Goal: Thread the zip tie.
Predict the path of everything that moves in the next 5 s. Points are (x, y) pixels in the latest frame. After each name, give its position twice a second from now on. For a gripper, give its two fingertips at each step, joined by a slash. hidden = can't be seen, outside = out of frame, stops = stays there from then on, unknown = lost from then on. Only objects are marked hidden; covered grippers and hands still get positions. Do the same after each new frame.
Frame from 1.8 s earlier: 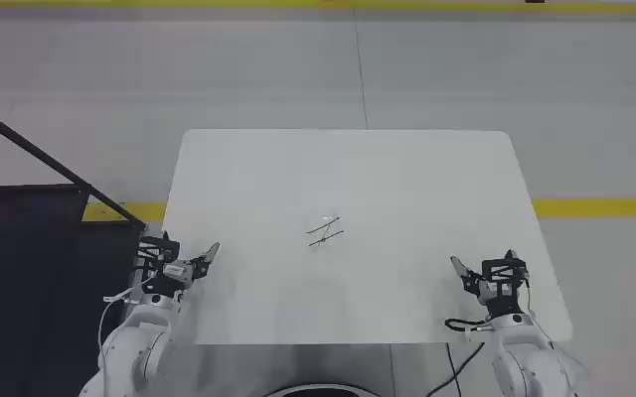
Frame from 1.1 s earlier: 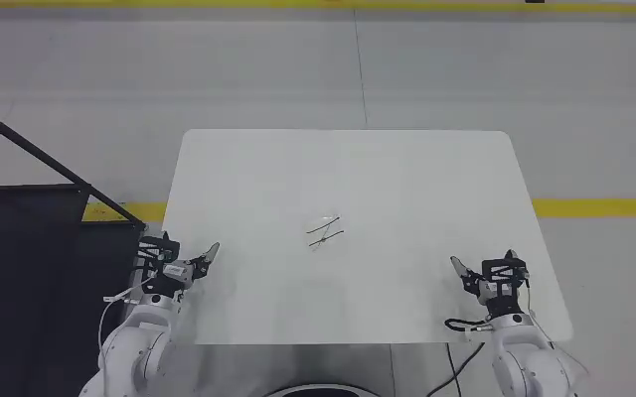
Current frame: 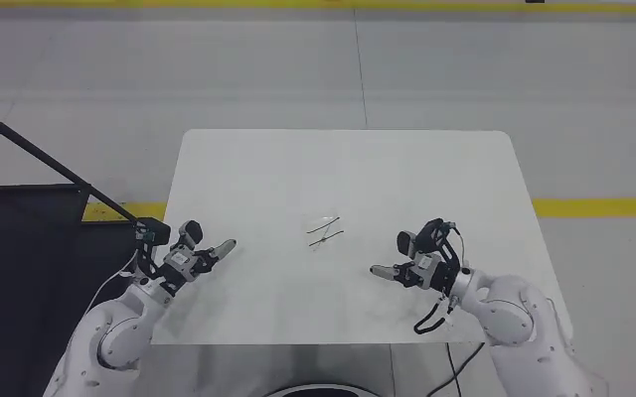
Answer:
robot's left gripper: (194, 224)/(236, 243) (206, 224)/(244, 244) (219, 222)/(248, 240) (219, 222)/(248, 240) (219, 222)/(248, 240) (219, 222)/(248, 240) (219, 222)/(248, 240) (219, 222)/(248, 240) (219, 222)/(248, 240) (222, 219)/(250, 242) (235, 221)/(259, 258)
robot's right gripper: (371, 271)/(400, 237) (359, 273)/(389, 239) (345, 247)/(369, 231) (338, 237)/(360, 229) (339, 231)/(351, 228) (338, 229)/(349, 227) (337, 229)/(344, 228) (338, 228)/(341, 228) (342, 225)/(342, 225) (344, 226)/(344, 226) (341, 240)/(341, 240)

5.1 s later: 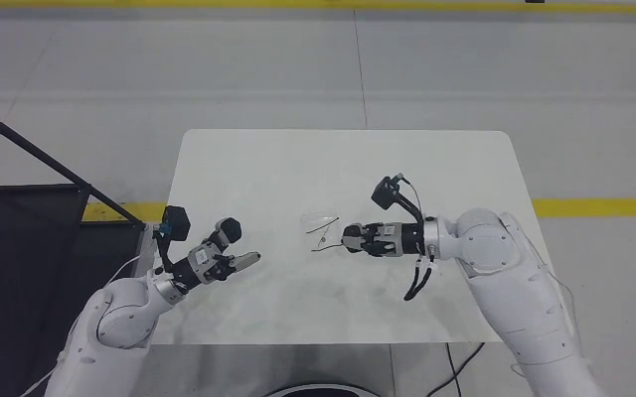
black zip tie: (333, 246) (326, 260) (320, 271) (316, 271) (311, 277) (310, 277) (308, 278) (307, 274) (303, 268) (298, 263) (295, 258)
robot's left gripper: (235, 221)/(259, 258) (260, 226)/(269, 276) (279, 235)/(281, 294) (294, 244)/(295, 304) (300, 249)/(300, 310) (301, 248)/(303, 310) (309, 265)/(310, 288) (311, 276)/(312, 277) (308, 267)/(308, 268) (304, 263)/(304, 263) (303, 258)/(303, 258)
robot's right gripper: (341, 240)/(341, 240) (339, 251)/(339, 250) (329, 262)/(329, 262) (328, 262)/(328, 262) (321, 269)/(321, 268) (318, 267)/(319, 267) (320, 269)/(320, 268) (319, 269)/(319, 268) (323, 264)/(328, 245) (340, 259)/(345, 232) (340, 259)/(345, 232)

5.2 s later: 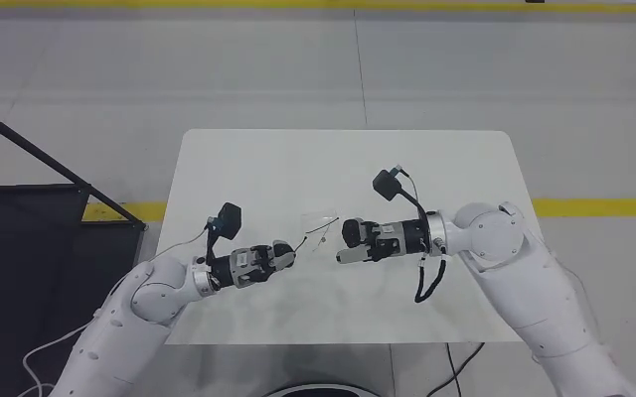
black zip tie: (292, 253) (294, 254) (293, 252) (290, 249) (287, 245) (289, 244) (298, 247) (302, 247) (304, 247) (304, 249) (304, 252)
robot's left gripper: (296, 252)/(297, 253) (297, 253)/(297, 253) (294, 254)/(294, 254) (293, 249)/(293, 249) (290, 244)/(290, 244) (292, 243)/(292, 243) (300, 246)/(300, 246) (305, 246)/(305, 246) (307, 246)/(307, 246) (304, 243)/(308, 251) (290, 235)/(301, 266)
robot's right gripper: (340, 259)/(345, 232) (340, 259)/(345, 232) (330, 254)/(344, 233) (327, 254)/(342, 234) (327, 252)/(341, 232) (326, 245)/(337, 228) (315, 238)/(329, 220) (308, 230)/(314, 223) (307, 229)/(309, 227) (308, 227)/(308, 227) (308, 235)/(308, 235)

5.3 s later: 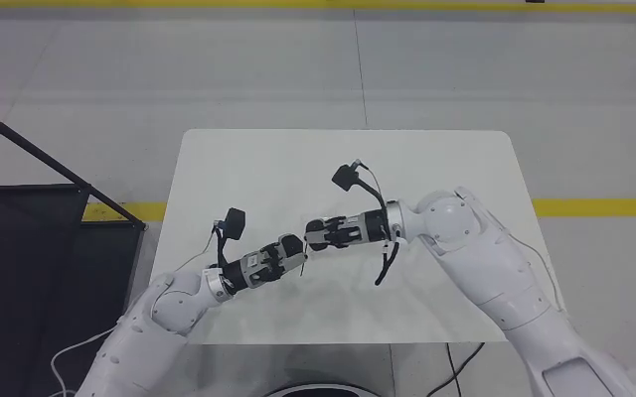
black zip tie: (304, 254) (306, 255) (307, 256) (307, 256) (305, 252) (299, 242) (297, 234) stops
robot's left gripper: (299, 240)/(306, 259) (306, 243)/(310, 254) (309, 249)/(309, 249) (310, 249)/(310, 249) (310, 248)/(310, 248) (296, 228)/(296, 229) (299, 225)/(299, 225) (300, 224)/(300, 224) stops
robot's right gripper: (304, 237)/(304, 237) (301, 240)/(302, 240) (301, 241)/(301, 241) (301, 239)/(303, 236) (305, 243)/(322, 224) (306, 246)/(315, 234) (301, 257)/(309, 245) (300, 251)/(302, 249) stops

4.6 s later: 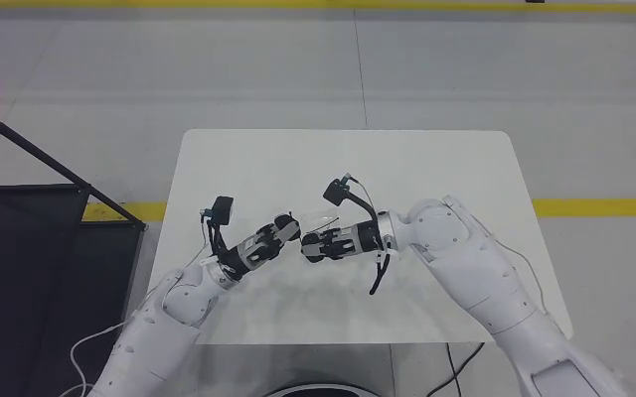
black zip tie: (323, 226) (323, 226) (323, 226) (323, 226) (323, 226) (323, 226) (322, 226) (322, 226) (322, 220) (330, 202) (341, 230)
robot's left gripper: (297, 219)/(299, 224) (299, 220)/(300, 225) (299, 222)/(299, 222) (285, 218)/(285, 218) (288, 225)/(288, 225) (288, 225)/(288, 225) (288, 225)/(288, 225) (288, 225)/(288, 225) (288, 225)/(288, 225) (287, 217)/(288, 218) (290, 217)/(291, 217)
robot's right gripper: (301, 251)/(301, 250) (301, 252)/(301, 252) (301, 252)/(301, 252) (319, 231)/(340, 222) (325, 220)/(346, 217) (326, 217)/(346, 214) (328, 216)/(341, 214) (334, 216)/(338, 216) (335, 211)/(335, 211) (348, 195)/(348, 195) (360, 222)/(360, 222)

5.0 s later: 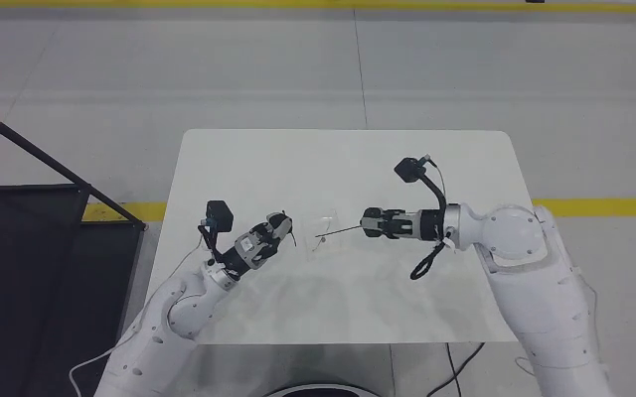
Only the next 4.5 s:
black zip tie: (290, 228) (295, 229) (304, 229) stops
black zip tie: (341, 230) (338, 230) (332, 226) (328, 219) stops
robot's left gripper: (290, 217)/(291, 217) (292, 217)/(293, 217) (305, 220)/(305, 221) stops
robot's right gripper: (360, 222)/(360, 222) (357, 222)/(358, 222) (351, 218)/(352, 218) (350, 213)/(351, 213) (346, 214)/(346, 214) stops

